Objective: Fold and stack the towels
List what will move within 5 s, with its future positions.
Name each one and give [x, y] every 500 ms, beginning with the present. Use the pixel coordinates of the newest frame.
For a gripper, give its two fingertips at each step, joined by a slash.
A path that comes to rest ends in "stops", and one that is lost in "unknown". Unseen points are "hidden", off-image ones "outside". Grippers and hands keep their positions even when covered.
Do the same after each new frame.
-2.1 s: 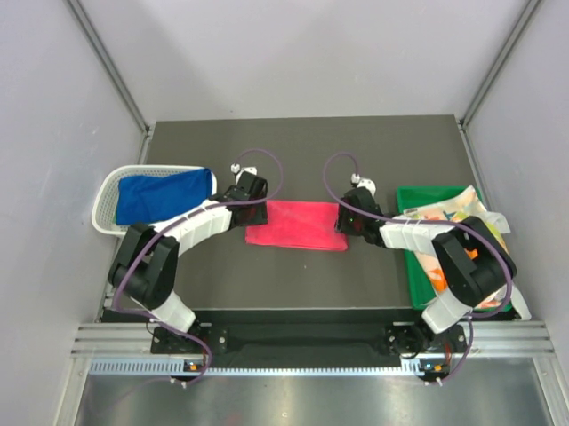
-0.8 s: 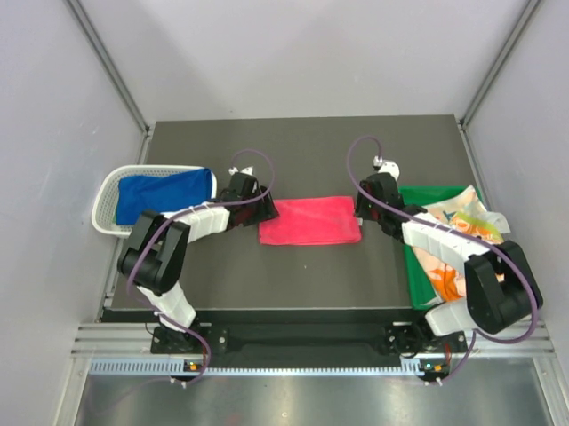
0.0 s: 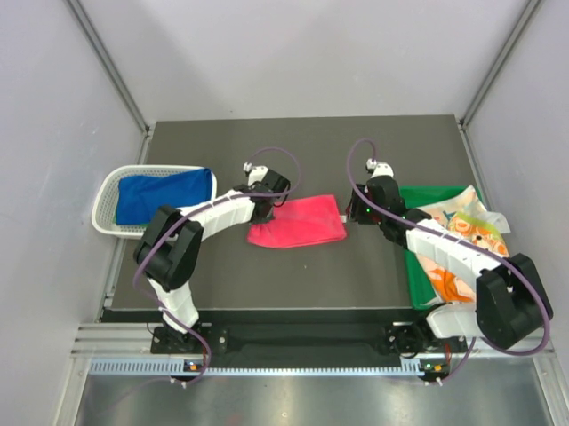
pink-red towel: [298, 222] [241, 209] [196, 200] [182, 197] [172, 197] [163, 198] stops
robot's left gripper: [256, 218]/[257, 218] [209, 194]/[210, 194] [158, 183]/[159, 183] [142, 181]/[142, 181] [126, 181]/[127, 181] [120, 186]/[135, 181] [132, 181]/[151, 172] [237, 190]/[258, 189] [259, 209]/[279, 212] [259, 215]/[280, 218] [259, 215]/[280, 219]
robot's right gripper: [347, 210]/[358, 210] [332, 217]/[341, 216] [327, 221]/[336, 220] [325, 221]/[334, 220] [325, 221]/[334, 220] [324, 222]/[333, 221] [326, 221]/[337, 219] [363, 204]/[382, 206] [427, 224]/[446, 236] [424, 234]/[436, 242] [433, 229]/[435, 230]

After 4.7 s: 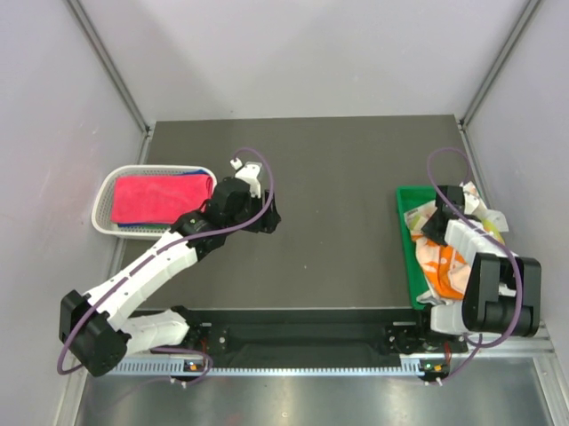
orange fox-print towel: [459, 252] [457, 246] [453, 247] [453, 246] [452, 237] [453, 183] [361, 173] [311, 234] [296, 290] [294, 296] [294, 296]
robot's left gripper: [260, 215]/[280, 219] [259, 215]/[279, 219] [259, 216]/[279, 220] [258, 217]/[278, 220] [258, 217]/[278, 221] [254, 216]/[275, 219] [217, 182]/[238, 179] [219, 185]/[239, 181] [255, 219]/[274, 218] [262, 228]/[279, 227] [266, 223]/[279, 222]
robot's right gripper: [431, 236]/[432, 237] [431, 211]/[438, 215] [427, 212]/[444, 221] [427, 220]/[428, 221] [441, 201]/[441, 201] [434, 130]/[434, 130] [319, 121]/[319, 121] [270, 280]/[270, 280] [304, 297]/[318, 292] [361, 232]/[375, 234] [347, 233]/[360, 233]

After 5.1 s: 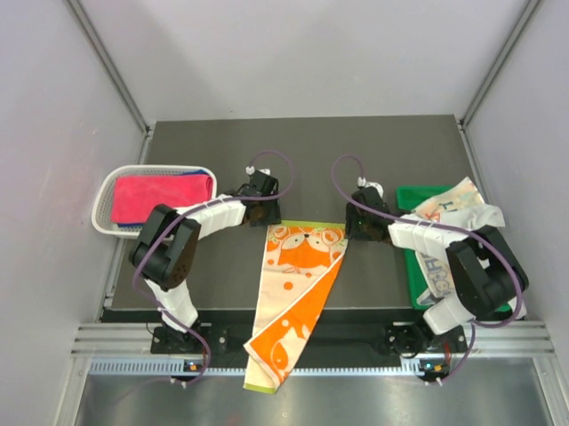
orange fox-print towel: [294, 296] [294, 296] [294, 296] [295, 295] [295, 295] [295, 284] [297, 243] [295, 212] [299, 205] [306, 212] [301, 201]
robot's left gripper: [266, 223]/[279, 222] [272, 222]/[275, 222] [268, 224]/[283, 223] [271, 226]/[284, 227] [277, 226]/[277, 226] [267, 217]/[267, 217] [259, 186]/[259, 186] [249, 161]/[249, 161] [249, 164]/[249, 164] [246, 165]/[246, 165] [258, 140]/[258, 140]
robot's right gripper: [347, 233]/[360, 234] [337, 227]/[350, 228] [338, 227]/[343, 227] [339, 226]/[341, 226] [339, 225]/[341, 225] [338, 214]/[340, 214] [341, 174]/[342, 173] [349, 151]/[350, 151] [360, 148]/[361, 148] [367, 151]/[368, 151] [348, 136]/[349, 136]

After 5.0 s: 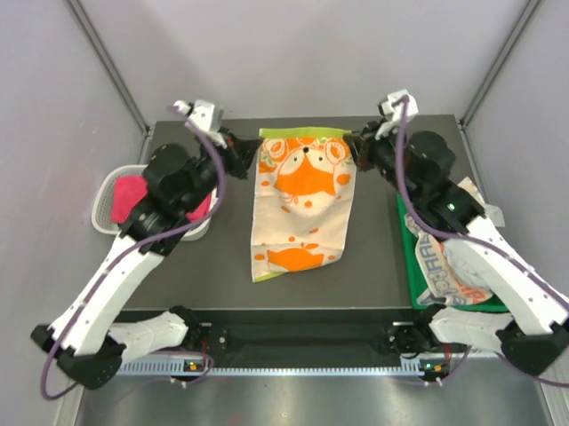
orange fox-print towel: [300, 201] [290, 174] [291, 184] [292, 200] [292, 207] stops
robot's left gripper: [260, 137]/[260, 137] [242, 108]/[242, 108] [250, 134]/[250, 134] [252, 167]/[252, 167] [250, 182]/[250, 182] [253, 200]/[253, 200] [250, 196]/[250, 196] [250, 214]/[250, 214] [247, 223]/[250, 222] [245, 223]/[250, 221] [246, 218]/[257, 215]
robot's right gripper: [347, 133]/[348, 133] [326, 103]/[326, 102] [322, 123]/[323, 123] [326, 161]/[327, 161] [324, 177]/[325, 177] [325, 188]/[327, 188] [323, 198]/[326, 198] [323, 209]/[325, 208] [322, 217]/[327, 216] [328, 222]/[336, 221] [325, 216]/[334, 216]

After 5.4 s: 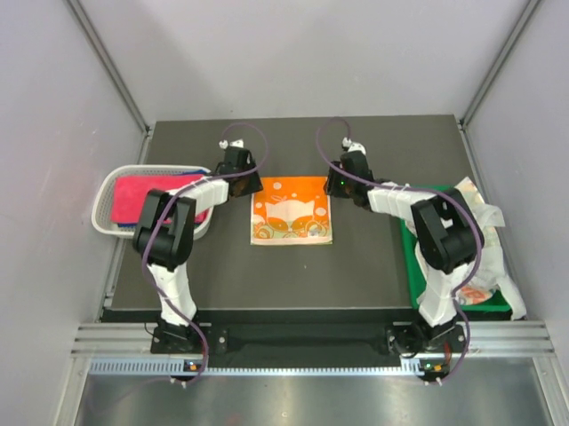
orange fox-print towel: [292, 210] [291, 210] [291, 209] [290, 209] [289, 207] [289, 207] [291, 208] [296, 218] [306, 224] [305, 221] [304, 215]
robot's left gripper: [250, 190]/[261, 186] [247, 183]/[257, 181] [248, 181]/[255, 179] [251, 178]/[255, 178] [254, 177]/[257, 176] [257, 176]/[257, 176] [262, 184]/[262, 184] [271, 208]/[271, 208] [274, 219]/[274, 219] [262, 192]/[262, 192] [265, 183]/[265, 183]
robot's right gripper: [326, 187]/[334, 188] [324, 182]/[333, 183] [324, 180]/[333, 180] [322, 178]/[330, 178] [322, 176]/[327, 176] [326, 177]/[327, 177] [327, 178]/[327, 178] [336, 191]/[336, 191] [339, 188]/[339, 188] [336, 185]/[336, 185] [339, 181]/[339, 181]

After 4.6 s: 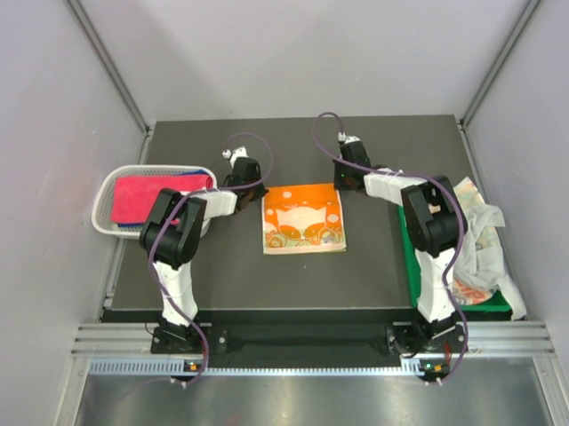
robot's left gripper: [263, 189]/[263, 189] [266, 181]/[266, 181] [266, 177]/[266, 177] [267, 189]/[267, 189] [267, 208]/[267, 208] [266, 218]/[266, 218] [266, 223]/[266, 223] [265, 228]/[268, 228] [258, 218]/[262, 217] [274, 227]/[275, 227] [270, 238]/[271, 238]
robot's right gripper: [336, 184]/[336, 184] [339, 180]/[339, 180] [342, 175]/[342, 175] [346, 189]/[346, 189] [346, 208]/[346, 208] [343, 223]/[343, 223] [344, 224]/[344, 224] [341, 229]/[344, 229] [348, 223]/[352, 223] [335, 227]/[339, 227] [339, 241]/[342, 241]

